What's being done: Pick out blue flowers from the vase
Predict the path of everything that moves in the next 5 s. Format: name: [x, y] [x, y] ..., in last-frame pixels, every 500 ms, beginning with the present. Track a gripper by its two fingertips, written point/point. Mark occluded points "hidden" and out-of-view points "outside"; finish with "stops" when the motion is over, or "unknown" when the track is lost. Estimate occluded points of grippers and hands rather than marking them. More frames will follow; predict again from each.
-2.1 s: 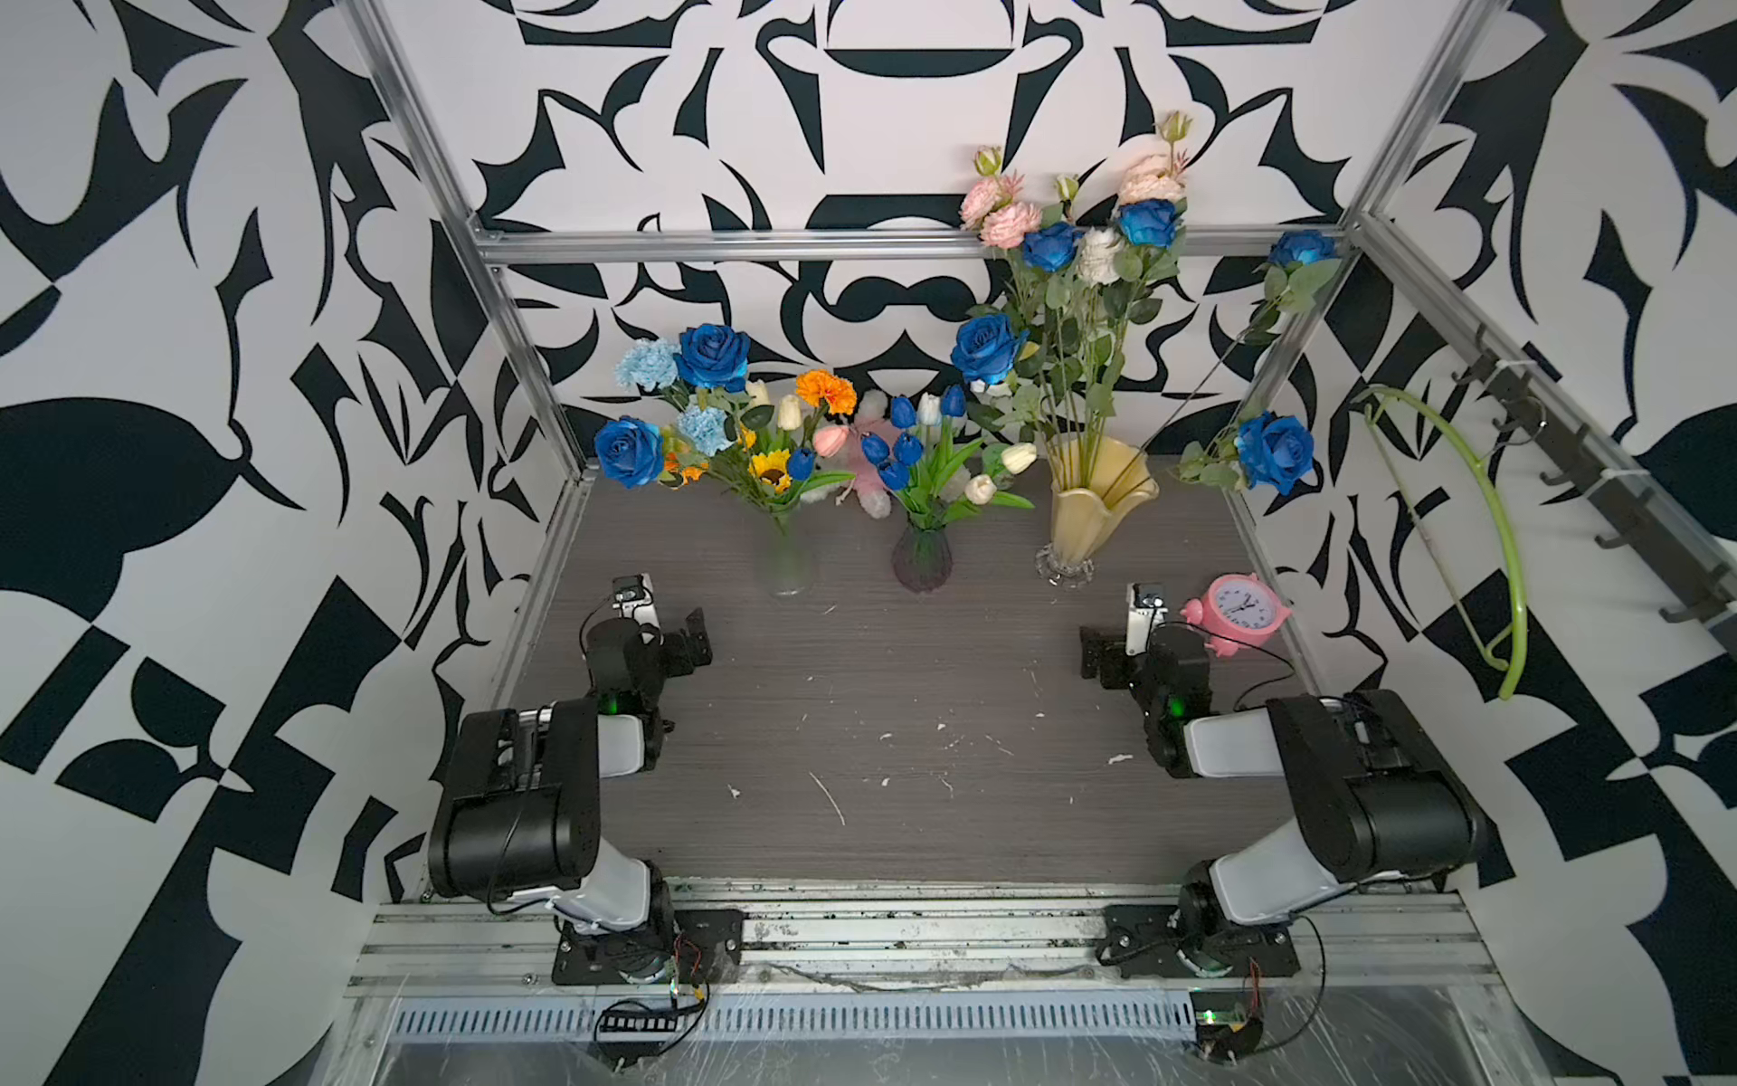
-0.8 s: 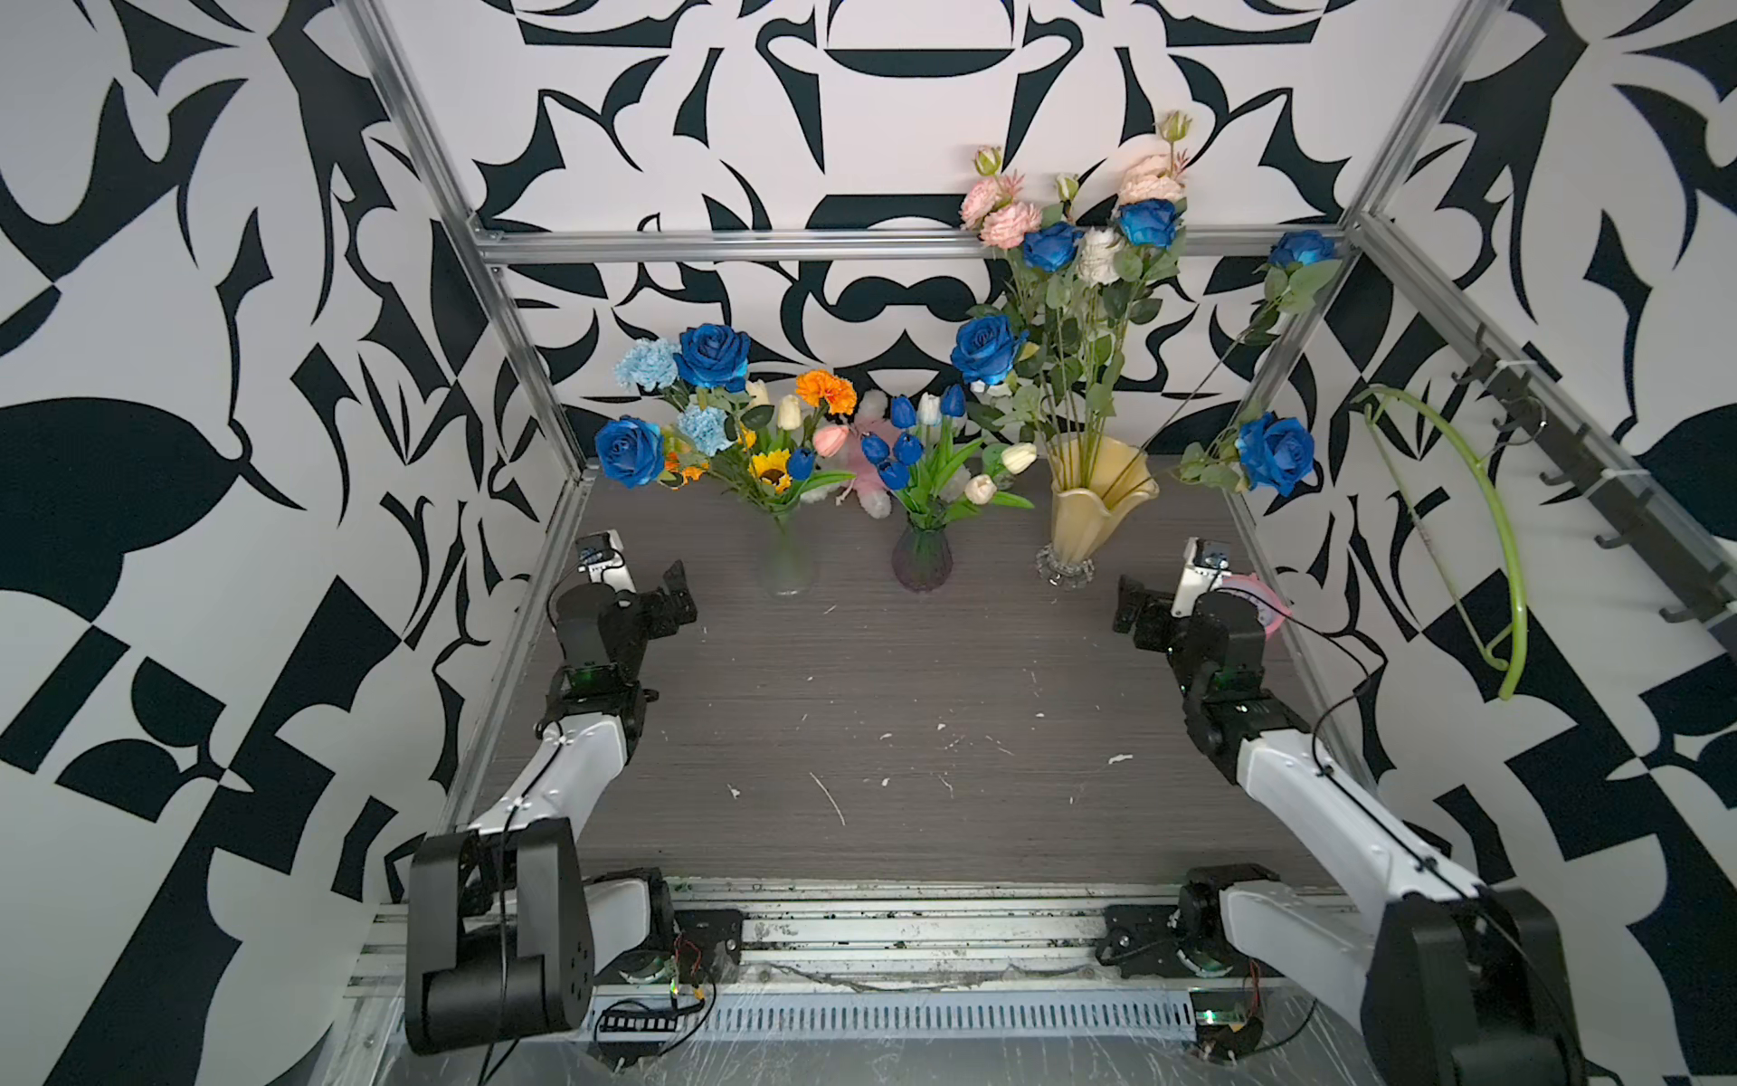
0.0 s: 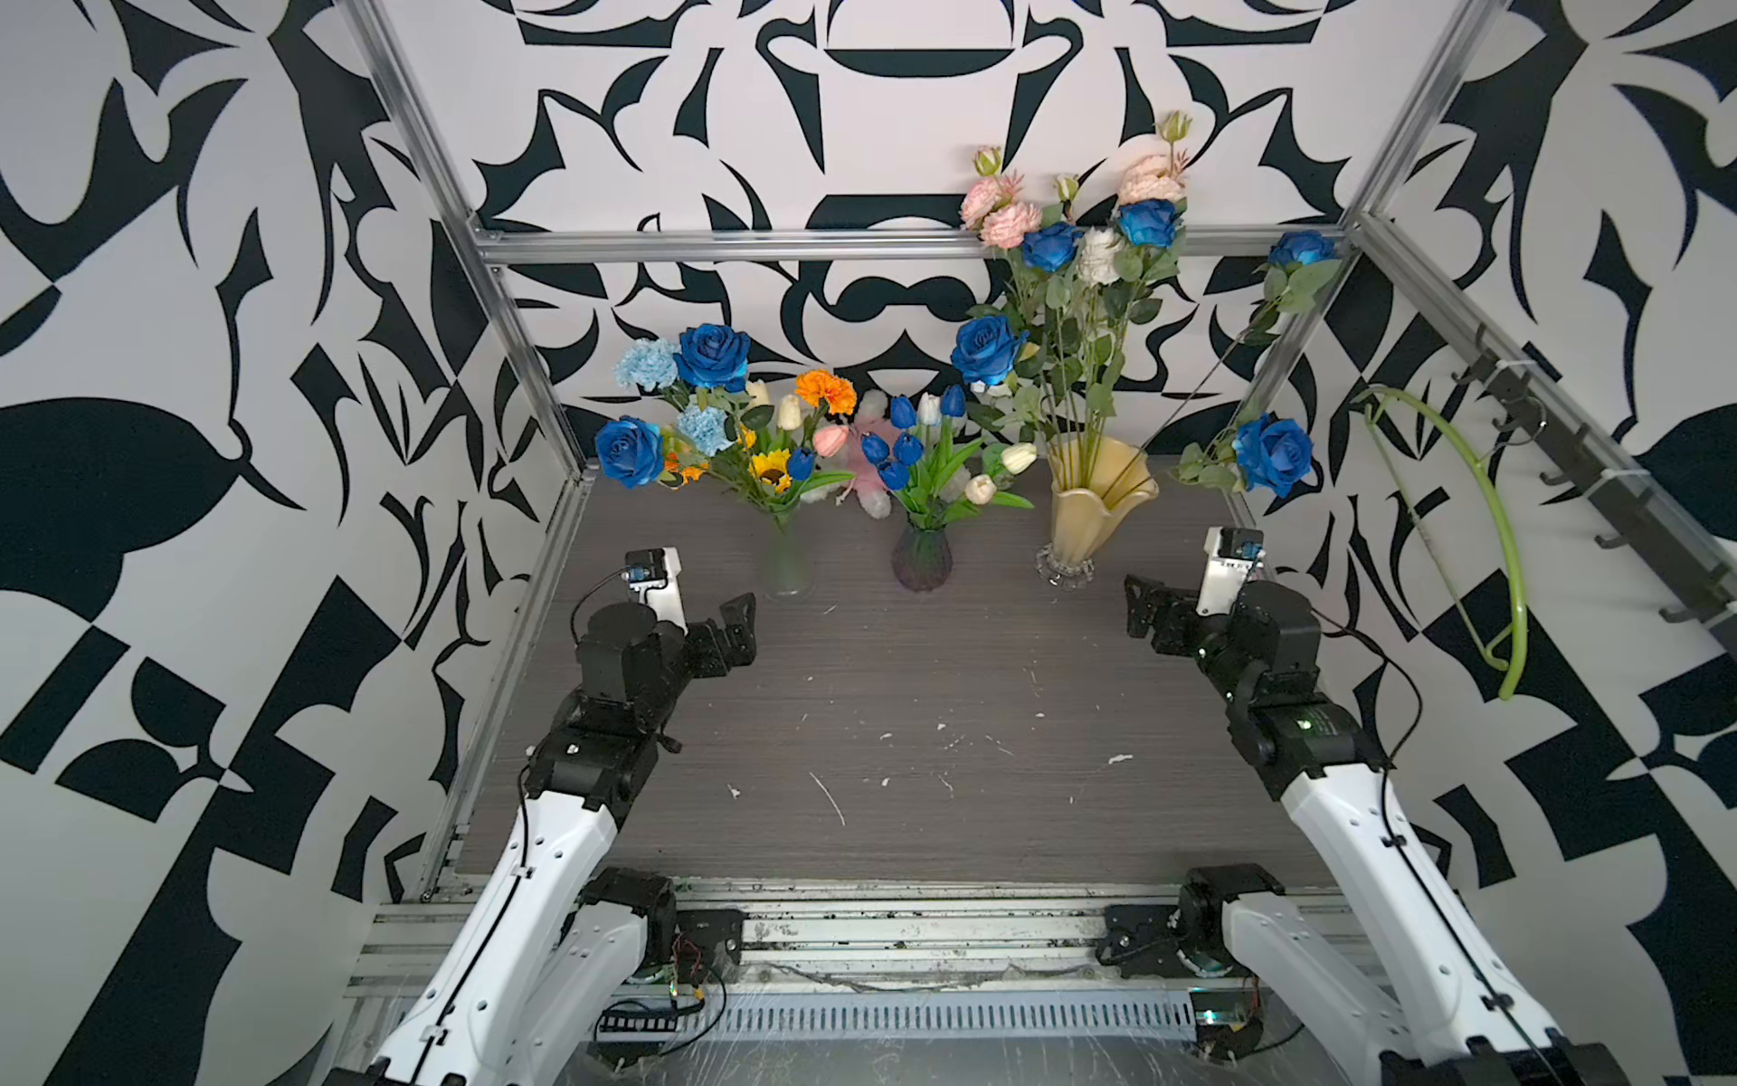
blue rose: [1227, 462] [1227, 462] [1227, 462] [1225, 462] [1219, 461] [1212, 457] [1194, 445] [1198, 427] [1216, 391] [1189, 478] [1115, 564]
left gripper: [727, 600]/[749, 595] [868, 627]/[887, 622] [994, 572]/[1017, 569] [1093, 526]/[1118, 523] [1133, 500]/[1156, 495] [1140, 482]/[1161, 481] [1141, 477]/[1158, 483] [1146, 468]/[1156, 476] [1148, 448]/[1156, 456] [1064, 532]/[1072, 540] [1052, 594]/[1058, 602]
right gripper: [1126, 576]/[1143, 584] [1129, 551]/[1145, 557] [1211, 531]/[1233, 525] [1207, 502]/[1229, 491] [1190, 499]/[1210, 486] [1199, 498]/[1218, 482] [1206, 477]/[1225, 461] [1189, 463]/[1210, 447] [1151, 456]/[1167, 440] [1140, 467]/[1154, 448] [1132, 472]/[1149, 449]

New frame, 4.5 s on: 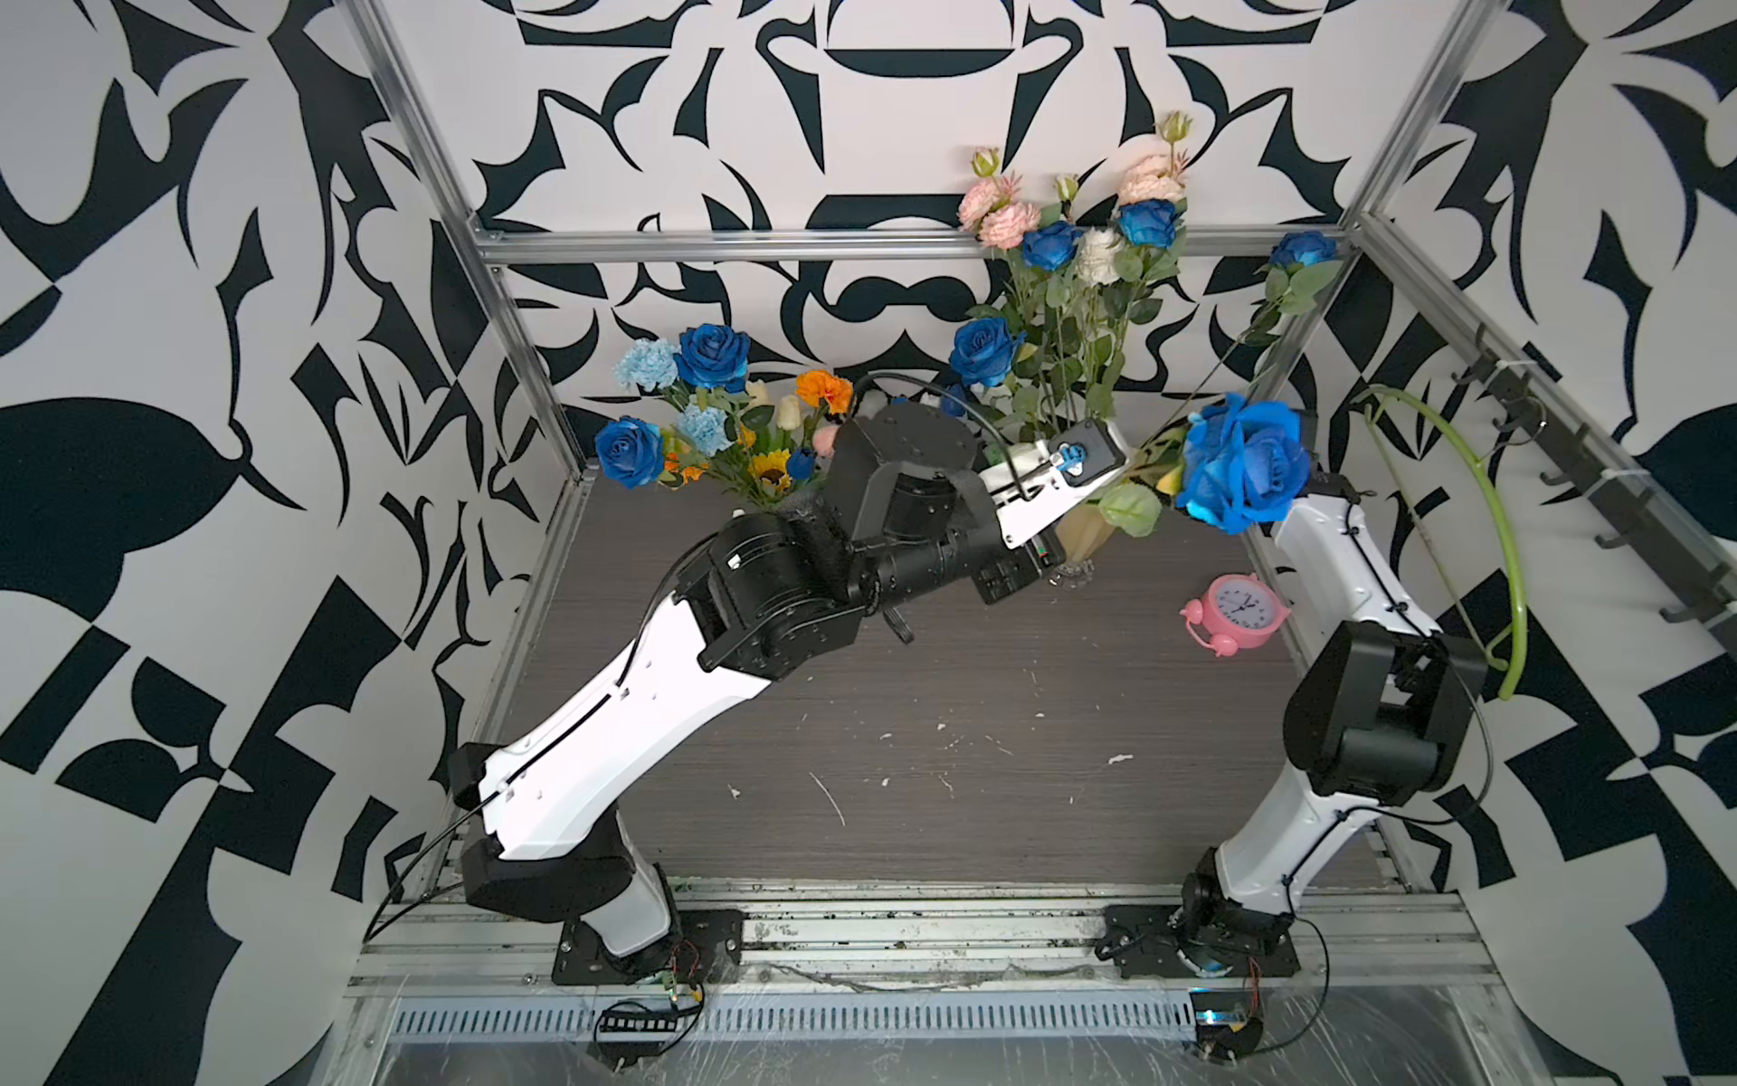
blue rose: [1189, 478] [1115, 564] [1041, 651] [1022, 672] stops
blue rose: [1259, 315] [1261, 316] [1262, 317] [1279, 324] [1325, 358] stops
blue rose: [1129, 299] [1130, 299] [1132, 299] [1136, 299] [1163, 312] [1171, 316] stops
left gripper: [1064, 532]/[1072, 540] [1052, 594]/[1058, 602] [1039, 656]/[1045, 664] [1033, 666]/[1042, 680] [1044, 628]/[1064, 645] [1051, 572]/[1074, 583] [1056, 514]/[1080, 518] [1061, 456]/[1086, 453] [1039, 426]/[1061, 429] [1045, 410]/[1067, 415] [1065, 383]/[1089, 384]
right gripper: [1140, 467]/[1154, 448] [1132, 472]/[1149, 449] [1125, 477]/[1144, 450] [1124, 478]/[1138, 462] [1132, 493]/[1144, 479] [1137, 500]/[1148, 487] stops

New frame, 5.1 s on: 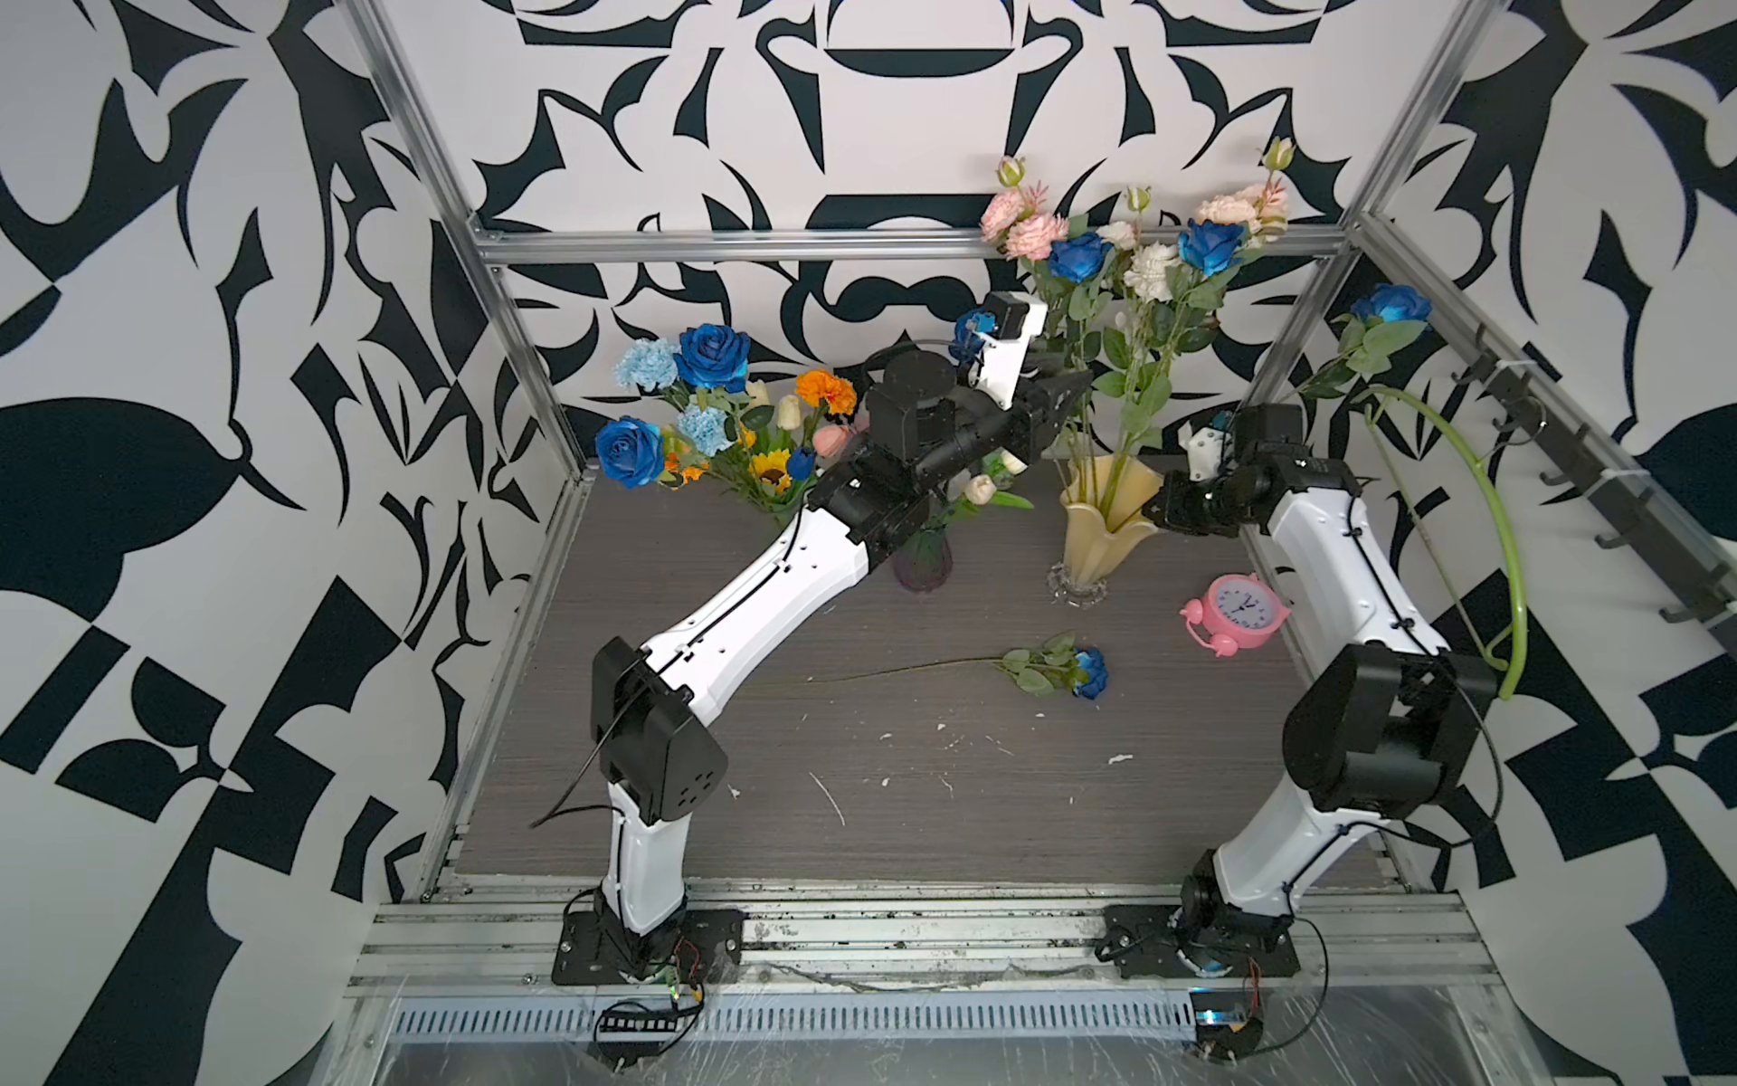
blue rose: [1020, 383] [1041, 365] [1061, 348] [1060, 348] [1059, 349] [1059, 350] [1063, 350] [1068, 350] [1072, 350] [1080, 293] [1088, 353]
blue rose: [1083, 331] [1090, 331] [1096, 331] [1096, 331] [1095, 331] [1094, 331] [1102, 335] [1110, 338] [1118, 342] [1145, 326] [1056, 470]
left gripper: [1069, 377]/[1094, 377] [1053, 386]/[1075, 388] [1037, 394]/[1056, 399] [1053, 394]/[1075, 396] [1069, 394]/[1094, 394] [1086, 394]/[1113, 391] [1086, 390]/[1107, 388] [1086, 386]/[1102, 386] [1086, 383]/[1096, 383] [1091, 337]/[1102, 337] [1094, 388]/[1105, 388]

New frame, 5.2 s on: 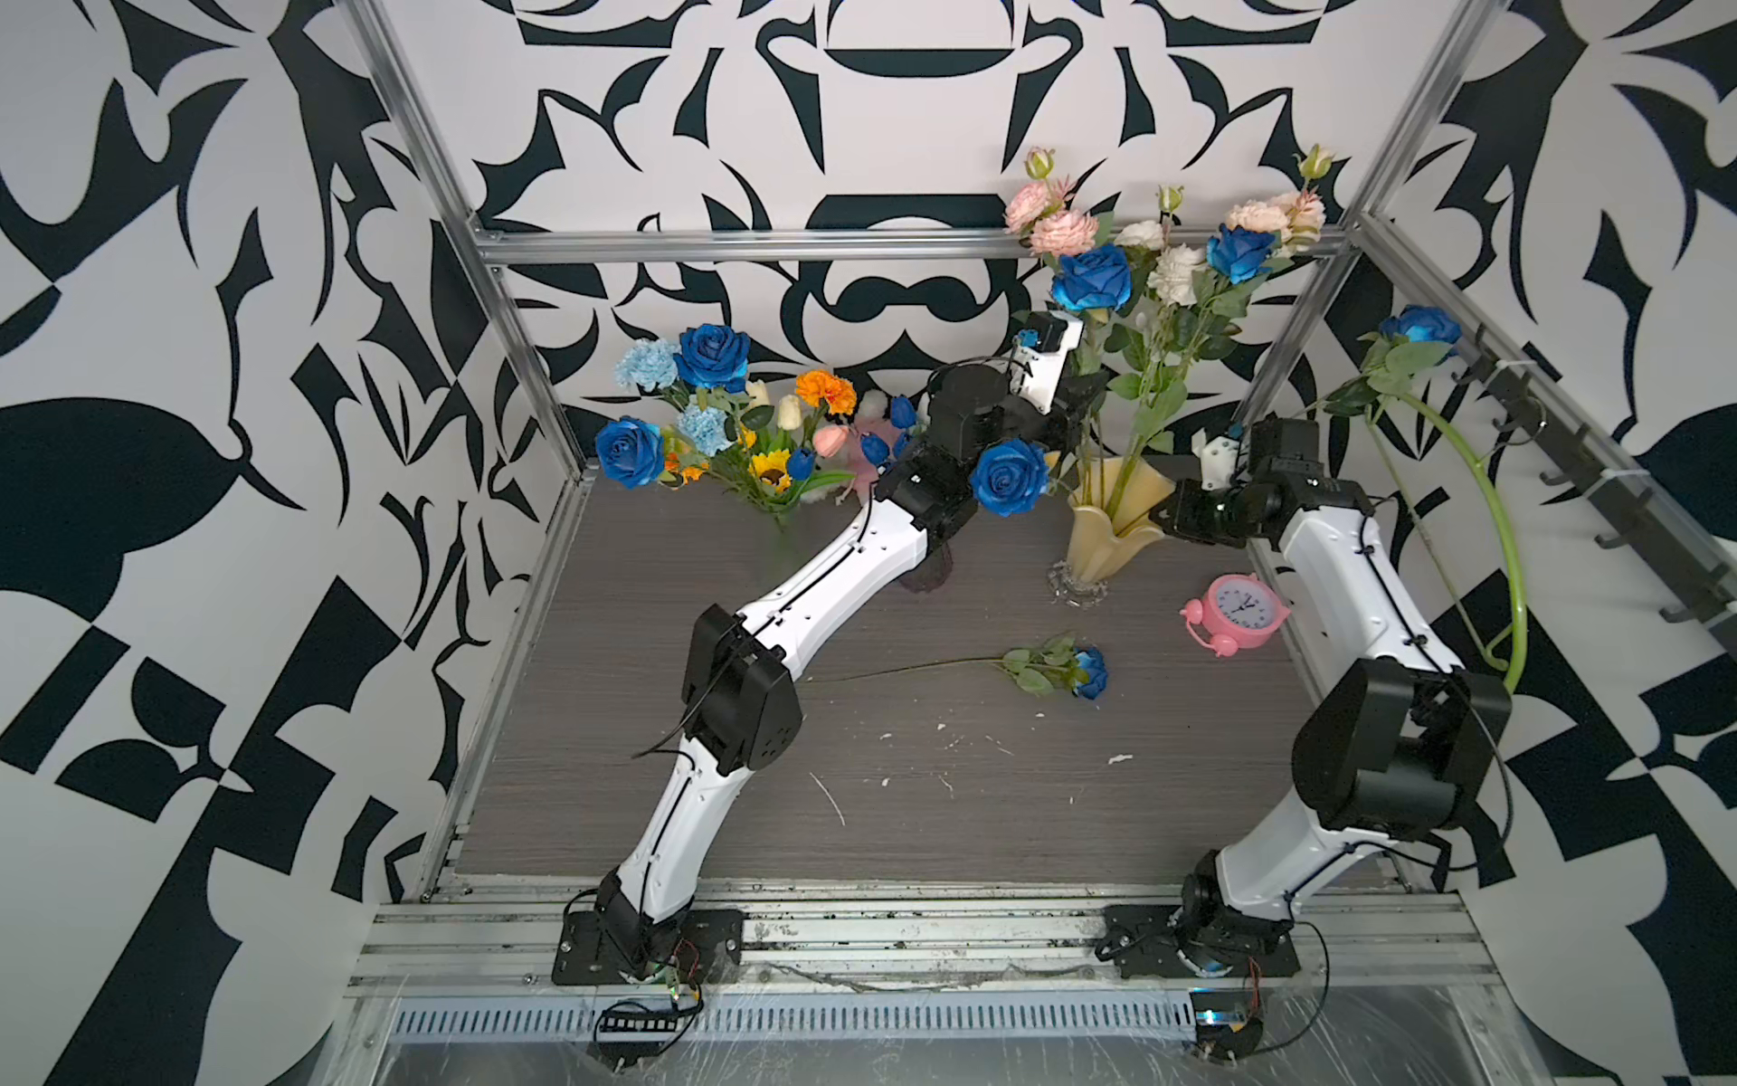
blue rose: [1091, 345] [1064, 268] [930, 198] [538, 162] [720, 358] [827, 512] [915, 586] [996, 611] [996, 635] stops
blue rose: [1031, 483] [1019, 471] [1022, 464] [1026, 465] [1024, 466] [1023, 465] [1023, 464] [1023, 464] [1023, 464] [1023, 464] [1012, 437]
left gripper: [1094, 383]/[1105, 383] [1063, 310]/[1074, 313] [968, 245]/[984, 253] [715, 225]/[738, 243] [761, 443]/[777, 455] [821, 580]/[833, 591] [921, 617]/[930, 626] [1004, 622]/[1012, 630] [999, 614]/[1018, 638] [1029, 565]/[1053, 578] [1048, 508]/[1072, 510]

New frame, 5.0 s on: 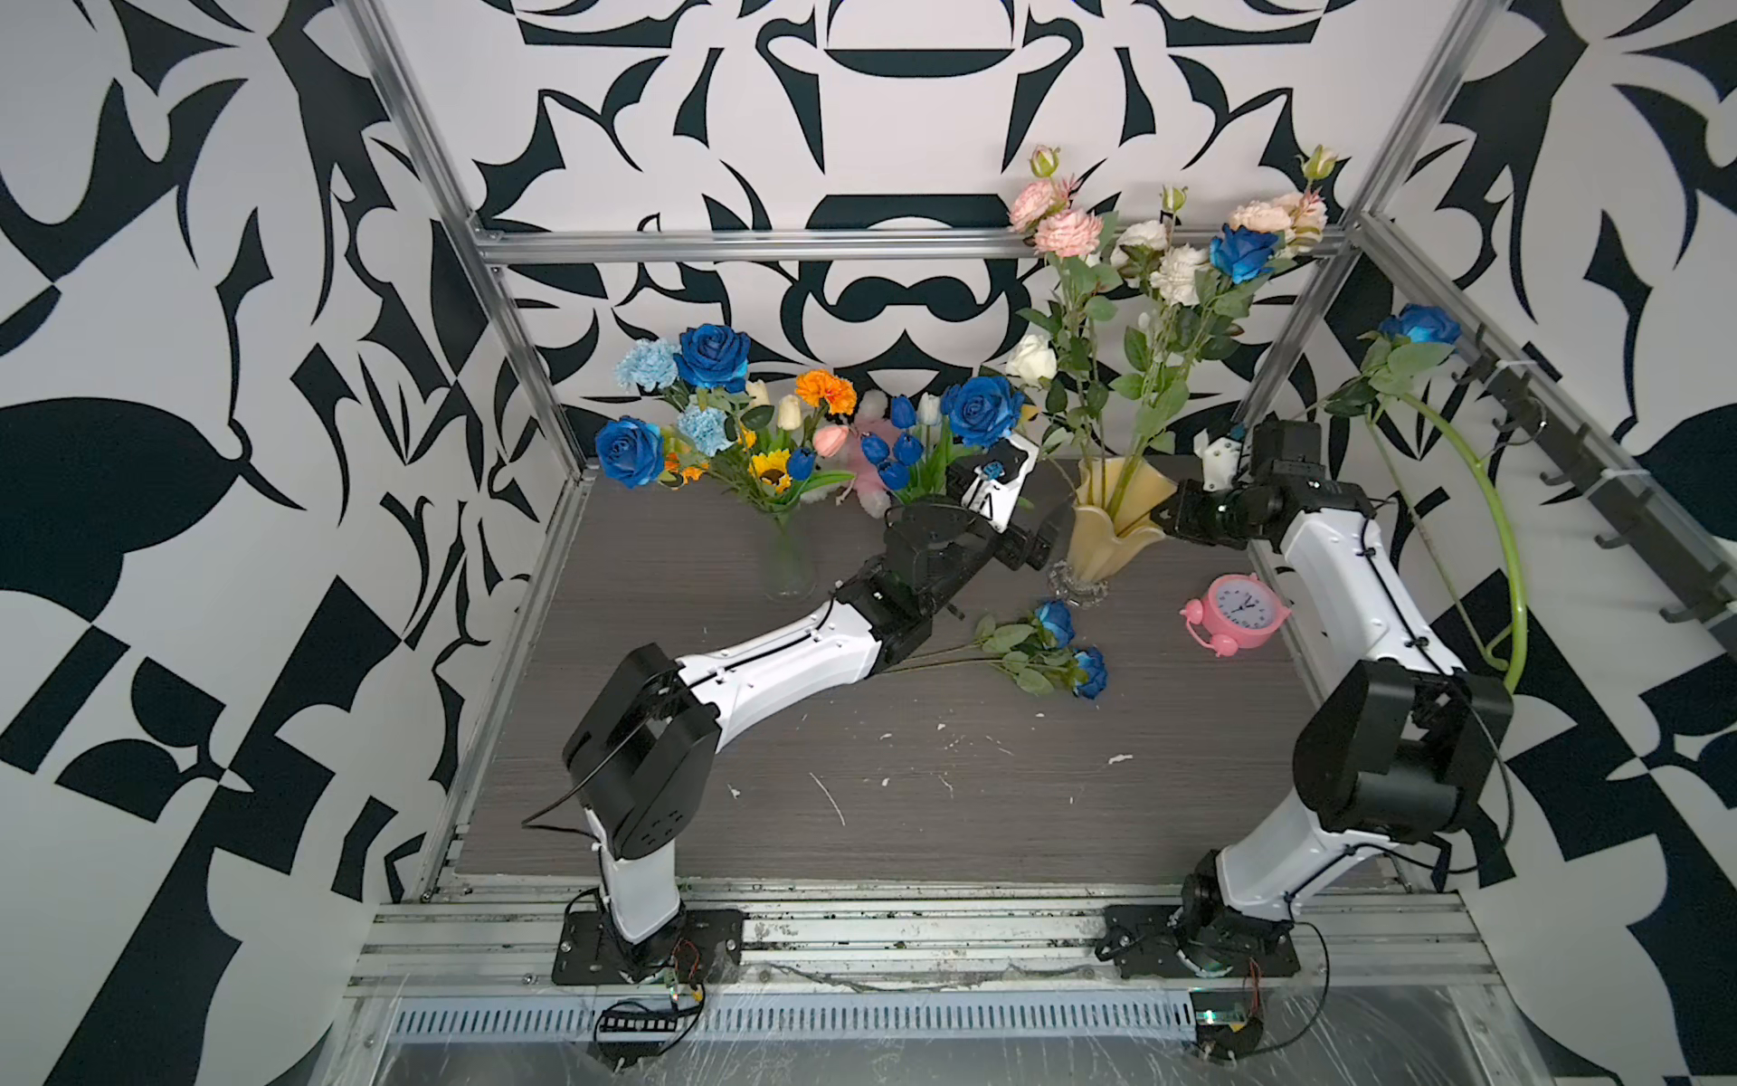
blue rose: [1012, 437] [1012, 421] [1064, 388] [1039, 289] [971, 282] [958, 438] [979, 549] [994, 591] [992, 595] [980, 590] [977, 589]
left gripper: [1048, 508]/[1072, 510] [1045, 440]/[1069, 434] [1067, 437]/[1077, 440] [1067, 325]/[1077, 331] [1011, 340]/[1022, 351] [950, 492]/[961, 503] [973, 575]/[982, 585] [998, 603]/[1006, 614] [997, 602]/[1018, 625] [1079, 528]/[1103, 534] [1114, 491]/[1141, 487]

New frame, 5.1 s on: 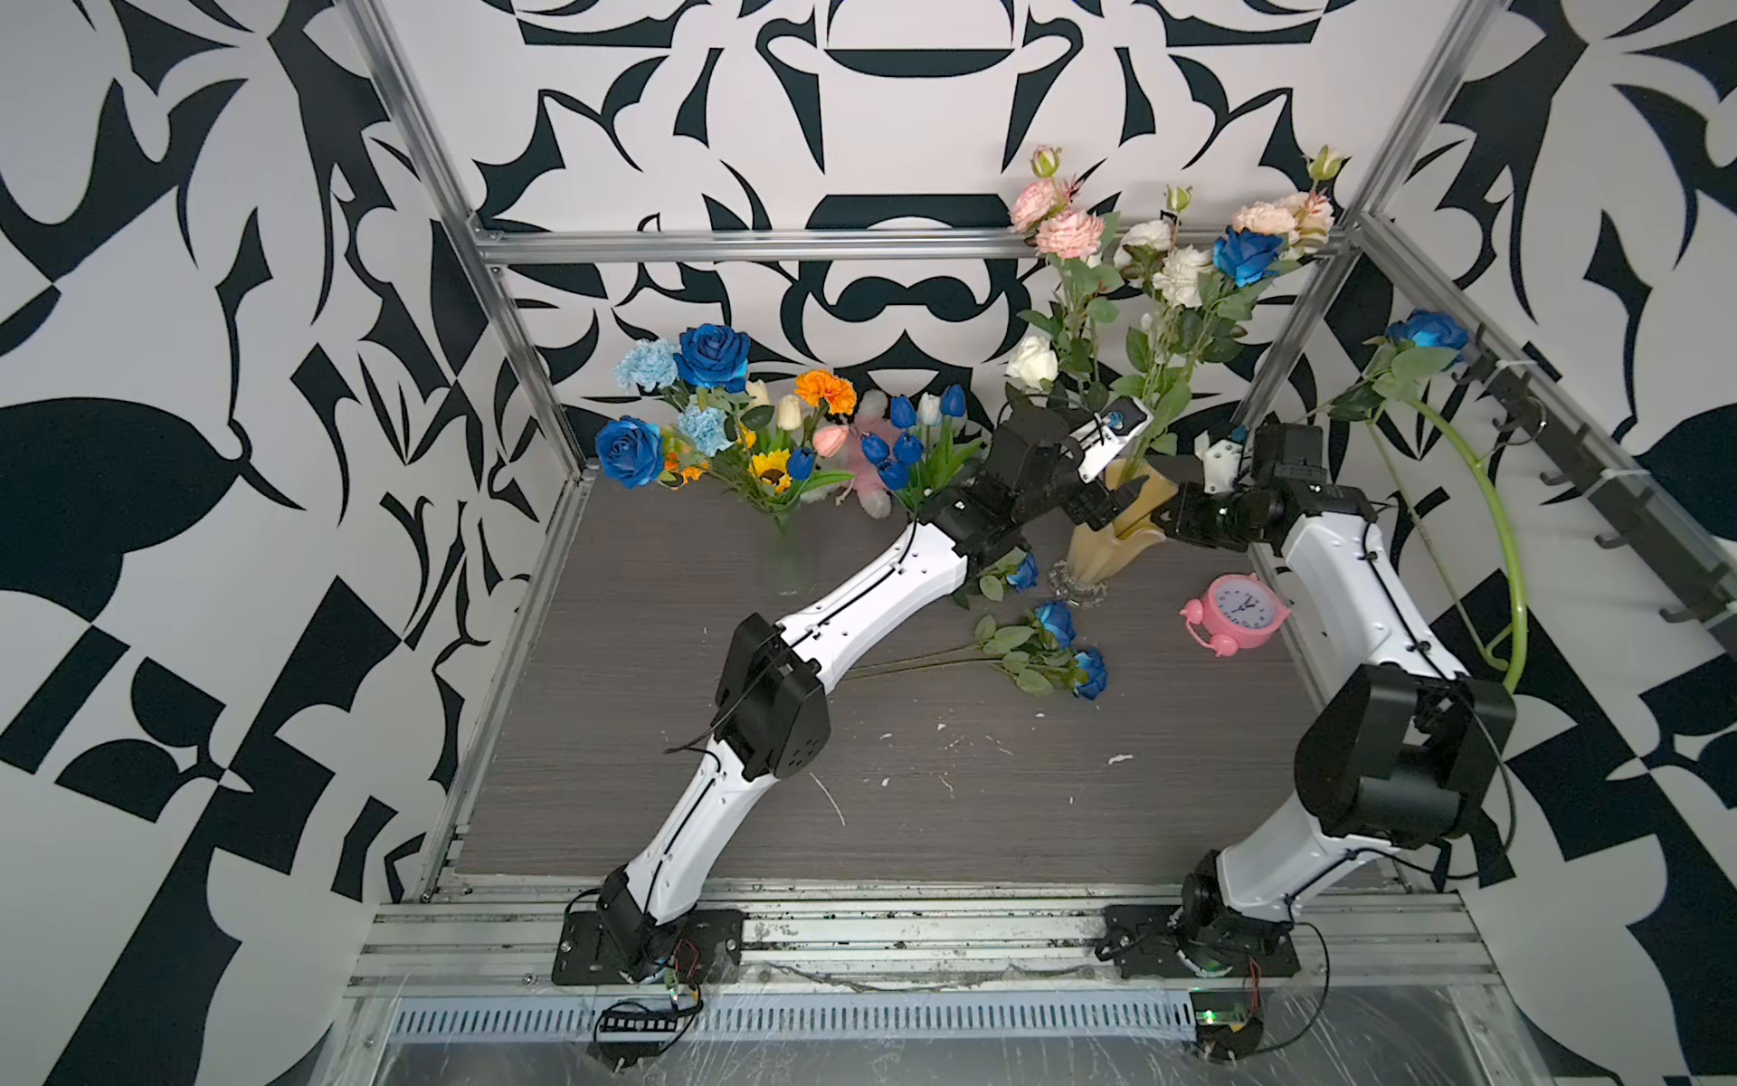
blue rose: [1365, 386] [1362, 384] [1340, 371] [1306, 348] [1307, 349] [1308, 350] [1308, 350] [1266, 319] [1174, 312] [1126, 315] [1091, 318]
blue rose: [1208, 329] [1204, 327] [1187, 323] [1179, 321] [1182, 322] [1185, 323] [1186, 323] [1186, 323] [1188, 321] [1150, 336] [1102, 356]
right gripper: [1151, 513]/[1162, 502] [1149, 512]/[1160, 501] [1139, 503]/[1151, 490] [1133, 493]/[1150, 471] [1166, 474]/[1185, 452] [1198, 455]/[1220, 433] [1182, 444]/[1201, 424] [1154, 416]/[1173, 395] [1131, 414]/[1145, 395] [1121, 417]/[1134, 399] [1116, 418]/[1126, 402]

